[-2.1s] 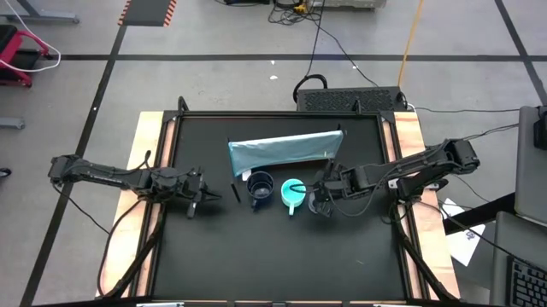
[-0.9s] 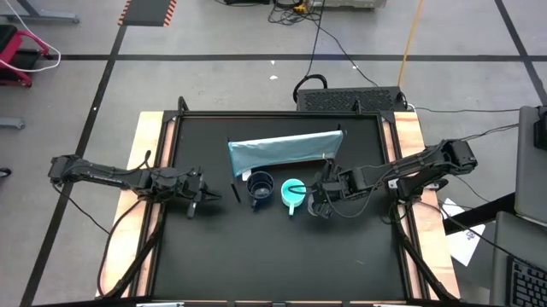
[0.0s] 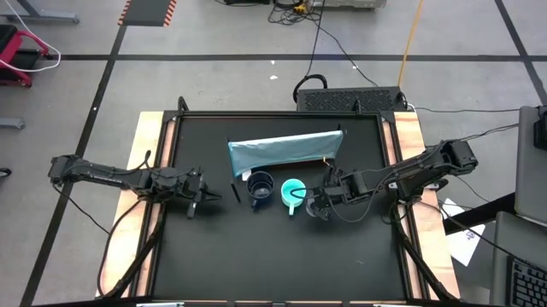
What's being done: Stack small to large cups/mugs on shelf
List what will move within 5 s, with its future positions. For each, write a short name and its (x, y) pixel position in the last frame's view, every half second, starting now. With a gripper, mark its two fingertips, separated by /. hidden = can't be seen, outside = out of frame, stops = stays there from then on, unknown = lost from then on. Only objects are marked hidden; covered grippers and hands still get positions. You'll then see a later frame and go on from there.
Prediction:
clear plastic cup: (317, 206) (318, 209) (317, 204) (318, 197) (319, 194) stops
right gripper: (315, 213)/(315, 210) (317, 215)/(317, 211) (316, 210)/(316, 207) (315, 203)/(316, 199) (316, 200)/(317, 197) (317, 198)/(318, 195) (318, 199)/(319, 194) (319, 200)/(320, 194) (318, 201)/(320, 192) (316, 198)/(319, 188) (313, 199)/(315, 189)

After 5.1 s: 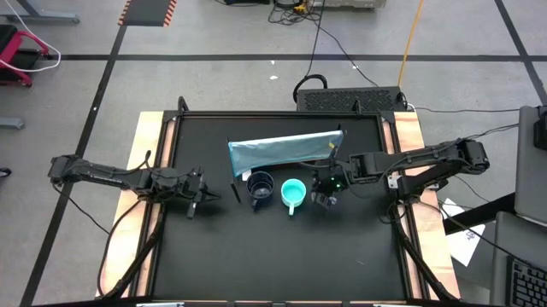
right gripper: (312, 199)/(314, 189) (308, 206)/(308, 198) (320, 201)/(319, 197) (332, 195)/(332, 192) (340, 188)/(340, 186) (345, 181)/(345, 179) (349, 185)/(349, 184) (349, 185)/(349, 184) (348, 182)/(348, 181) (347, 184)/(347, 183) (346, 188)/(346, 186)

